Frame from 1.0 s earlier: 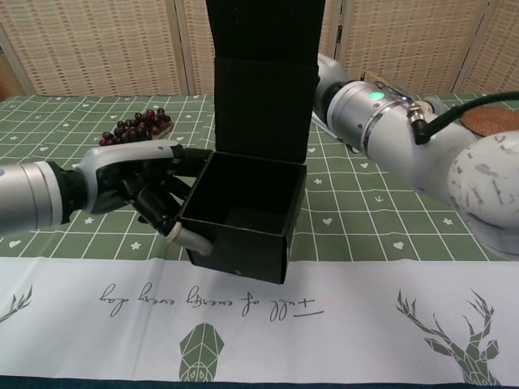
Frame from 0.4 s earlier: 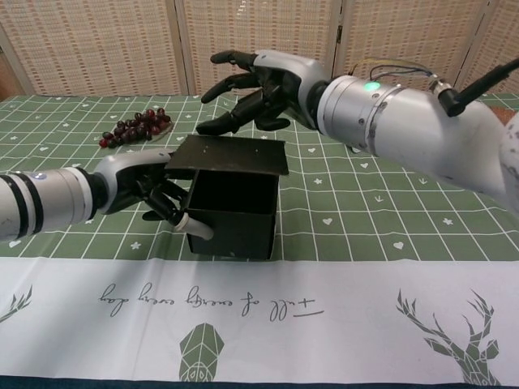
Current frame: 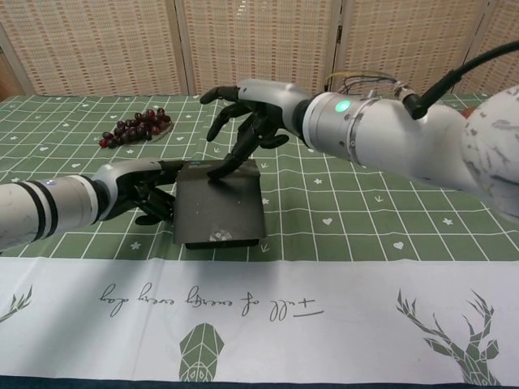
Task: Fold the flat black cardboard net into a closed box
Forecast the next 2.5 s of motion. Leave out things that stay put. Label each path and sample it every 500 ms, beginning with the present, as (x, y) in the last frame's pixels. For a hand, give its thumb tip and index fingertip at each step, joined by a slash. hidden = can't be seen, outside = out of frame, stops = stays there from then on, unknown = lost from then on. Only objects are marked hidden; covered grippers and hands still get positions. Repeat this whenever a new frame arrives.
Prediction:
black cardboard box: (219, 203) (220, 216) (220, 216) (219, 204) (231, 203) (235, 196)
left hand: (199, 227)/(203, 164) (169, 229)/(177, 160) (121, 207)/(144, 133) (108, 205)/(130, 130) (97, 193)/(118, 108) (21, 171)/(41, 65)
right hand: (209, 175)/(201, 101) (207, 202)/(186, 128) (230, 219)/(188, 151) (248, 223)/(201, 169) (250, 194)/(217, 158) (414, 126)/(379, 78)

